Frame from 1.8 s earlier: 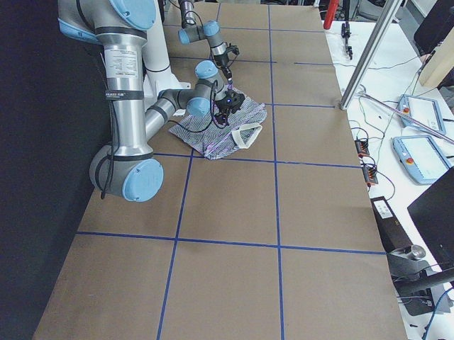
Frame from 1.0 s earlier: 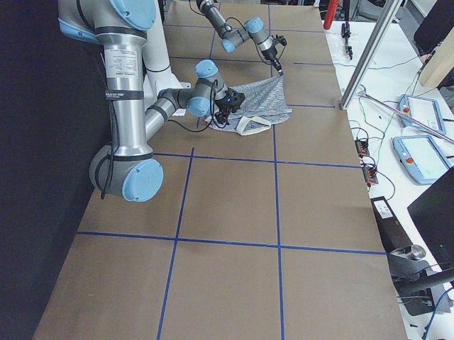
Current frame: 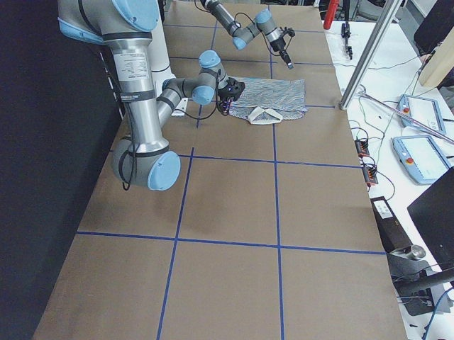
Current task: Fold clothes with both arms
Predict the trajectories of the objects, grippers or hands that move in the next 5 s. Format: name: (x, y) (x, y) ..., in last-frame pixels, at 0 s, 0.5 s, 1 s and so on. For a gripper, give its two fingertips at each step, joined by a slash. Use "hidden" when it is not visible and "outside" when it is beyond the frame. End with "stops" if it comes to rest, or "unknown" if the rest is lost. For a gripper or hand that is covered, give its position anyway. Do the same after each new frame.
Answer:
robot's left gripper: (291, 68)/(293, 69) (278, 64)/(279, 65) stops
robot's right gripper: (237, 99)/(228, 113) (230, 89)/(223, 101) (226, 94)/(223, 105) (224, 102)/(223, 112) (223, 113)/(223, 123) (228, 101)/(228, 112) (234, 94)/(234, 105) (235, 97)/(235, 105) (234, 102)/(234, 104) (233, 106)/(233, 106) (232, 110)/(232, 110)

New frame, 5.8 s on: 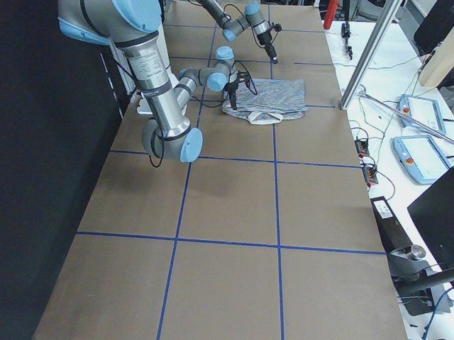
robot's right gripper: (234, 98)/(235, 110) (232, 100)/(233, 107) (234, 105)/(234, 105) (233, 110)/(233, 110) (231, 112)/(231, 113) (231, 111)/(231, 114) (232, 107)/(231, 113) stops

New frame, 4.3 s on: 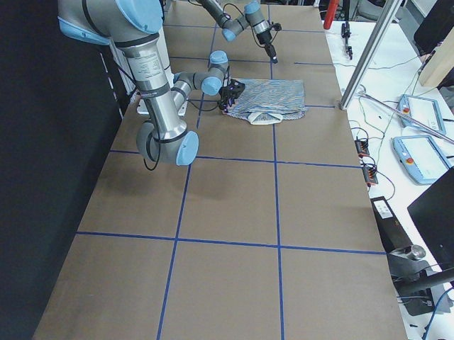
robot's left gripper: (275, 63)/(276, 64) (275, 63)/(276, 64) (275, 63)/(276, 63) (275, 62)/(276, 63) (274, 62)/(276, 63) (249, 67)/(252, 67) (230, 75)/(233, 76) (227, 77)/(230, 79) stops

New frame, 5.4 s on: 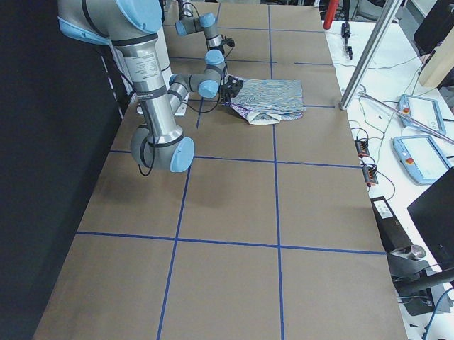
robot's left gripper: (226, 78)/(226, 78) (219, 58)/(219, 58) (240, 58)/(240, 58) (262, 64)/(262, 64) (286, 73)/(287, 73) (286, 65)/(288, 67) (272, 77)/(272, 77) (266, 93)/(266, 93) (284, 93)/(284, 93) (298, 86)/(299, 86) (285, 68)/(285, 68)
robot's right gripper: (229, 104)/(229, 104) (223, 96)/(223, 97) (249, 92)/(249, 92) (269, 95)/(268, 96) (292, 103)/(288, 108) (303, 99)/(294, 111) (298, 98)/(289, 112) (295, 99)/(286, 113) (293, 103)/(284, 116) (288, 101)/(280, 114) (286, 106)/(277, 120)

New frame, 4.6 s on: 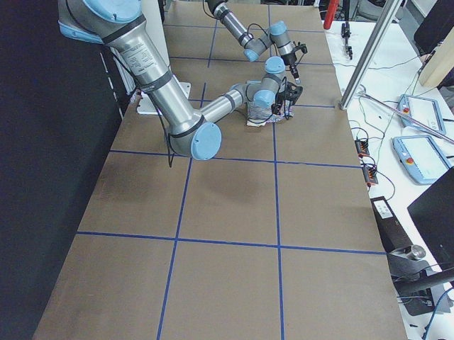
robot's left gripper: (298, 84)/(298, 84) (282, 64)/(282, 64) (282, 26)/(282, 26) outside outside outside outside stops
robot's right gripper: (287, 101)/(279, 114) (286, 110)/(278, 124) (288, 151)/(284, 169) (280, 197)/(280, 220) (256, 215)/(261, 239) (258, 211)/(264, 234) (264, 206)/(268, 229) (264, 205)/(269, 228) (264, 205)/(269, 228) (266, 200)/(272, 223) (266, 199)/(271, 222)

